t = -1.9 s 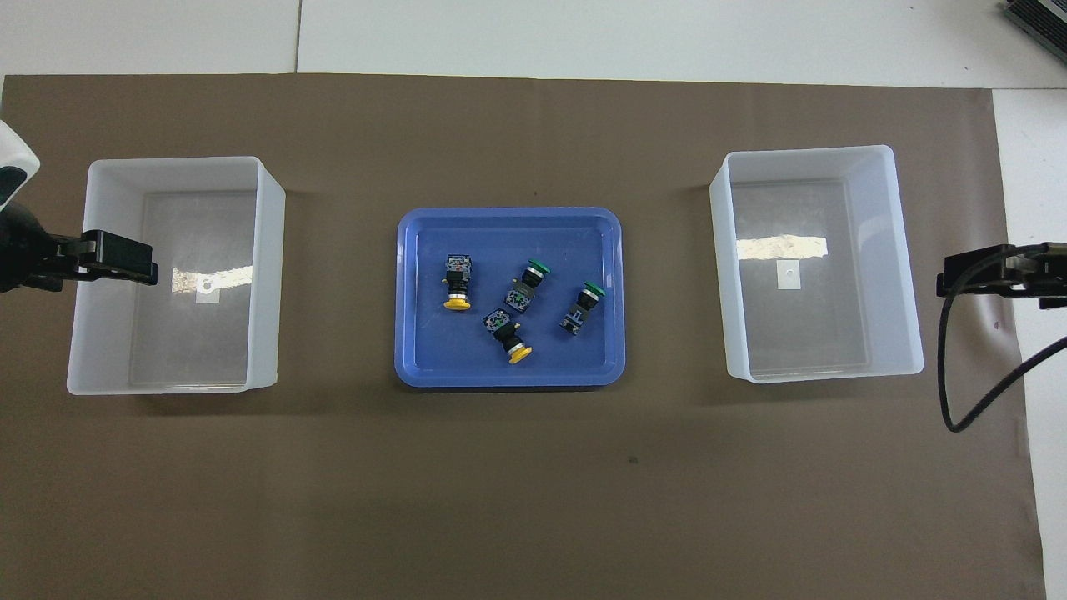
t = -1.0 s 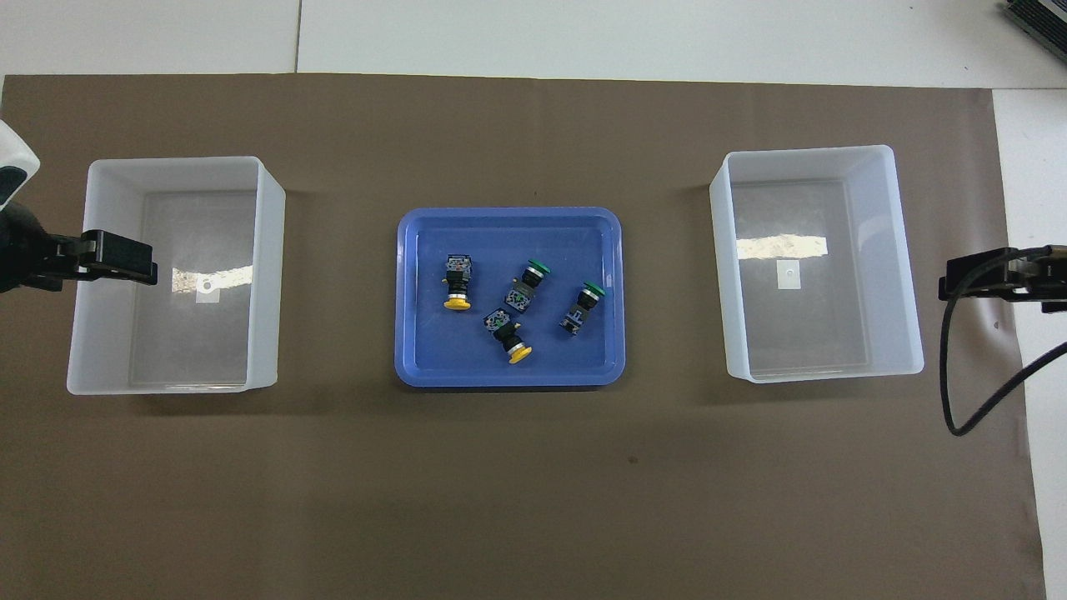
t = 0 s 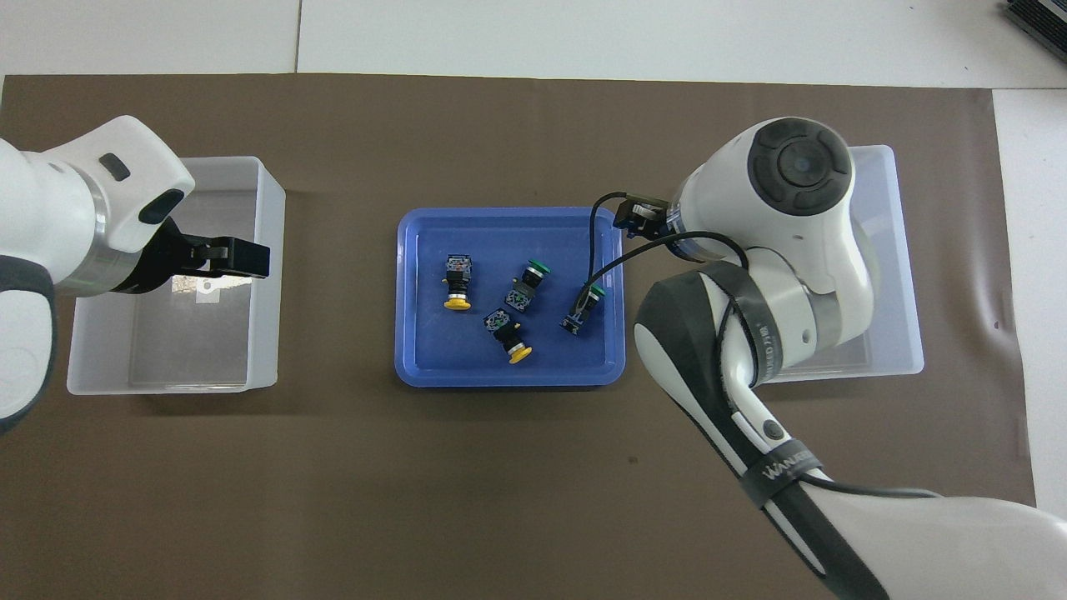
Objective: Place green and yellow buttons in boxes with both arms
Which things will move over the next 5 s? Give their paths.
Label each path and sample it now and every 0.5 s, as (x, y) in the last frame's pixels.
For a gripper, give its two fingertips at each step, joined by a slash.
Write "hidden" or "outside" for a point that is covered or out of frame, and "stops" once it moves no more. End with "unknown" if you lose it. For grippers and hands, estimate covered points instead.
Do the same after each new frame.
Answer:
yellow push button: (457, 282) (457, 282) (457, 282) (457, 282) (456, 281) (453, 279) (411, 264) (352, 242) (279, 225) (182, 233) (180, 255)
green push button: (582, 308) hidden (582, 308) (582, 308) (622, 292) (771, 261) (830, 255) (807, 267) stops
robot's left gripper: (254, 264)/(168, 262) (361, 272)/(286, 274) (389, 249)/(321, 253) (427, 252)/(366, 255) (471, 260)/(416, 264) (464, 264)/(439, 266) (411, 237)/(384, 242) (324, 204)/(296, 212) (199, 187)/(170, 193) (166, 218)/(138, 222) (191, 225)/(138, 231)
robot's right gripper: (701, 251)/(637, 229) (596, 304)/(545, 274) (604, 310)/(559, 276) (597, 309)/(565, 284) (623, 285)/(605, 273) (804, 238)/(780, 231) (838, 239)/(816, 236) (829, 252)/(794, 247) (834, 216)/(767, 209) (663, 237)/(598, 220) (567, 274)/(514, 245)

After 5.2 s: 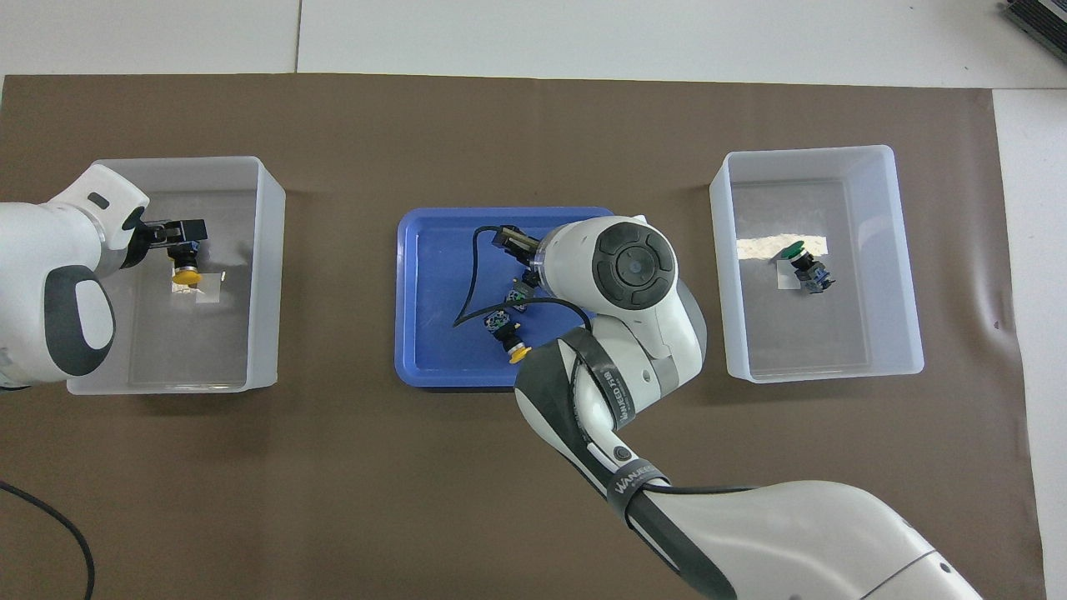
yellow push button: (507, 335) (507, 335) (507, 335) (507, 335) (507, 335) (507, 335) (478, 325) (347, 277) (215, 240) (199, 241) (216, 252)
green push button: (527, 285) (527, 285) (530, 282) (646, 245) (774, 251) (797, 282) (783, 299) stops
robot's left gripper: (190, 220)/(127, 227) (222, 234)/(153, 240) (338, 263)/(273, 281) (420, 295)/(360, 322) (498, 300)/(446, 331) (515, 298)/(473, 322) (484, 297)/(462, 308) (335, 235)/(308, 245) (212, 200)/(183, 205) (205, 210)/(177, 212) (225, 213)/(172, 216)
robot's right gripper: (553, 284)/(502, 258) (550, 292)/(504, 268) (546, 289)/(524, 277) (657, 248)/(630, 234) (803, 246)/(774, 240) (807, 287)/(780, 283) (827, 282)/(768, 273) (922, 259)/(845, 248) (1051, 284)/(958, 264) outside/(1016, 290) outside/(1006, 291)

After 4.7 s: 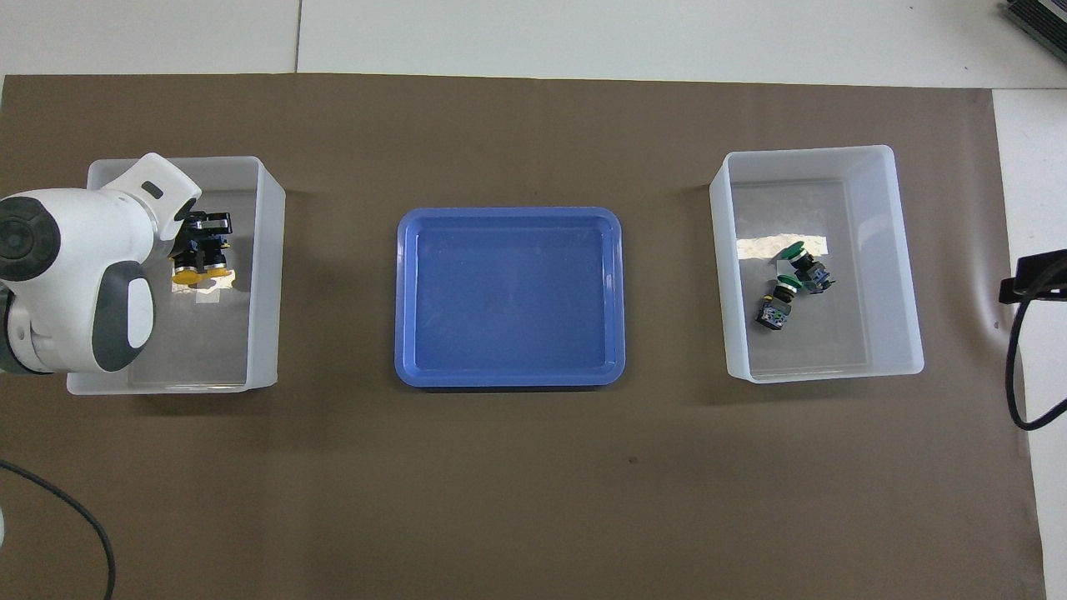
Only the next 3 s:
robot's left gripper: (217, 217)/(188, 219) (219, 210)/(153, 214) (145, 220)/(58, 226) (108, 243)/(8, 252) (102, 237)/(1, 248) (116, 242)/(16, 250) (127, 246)/(27, 249)

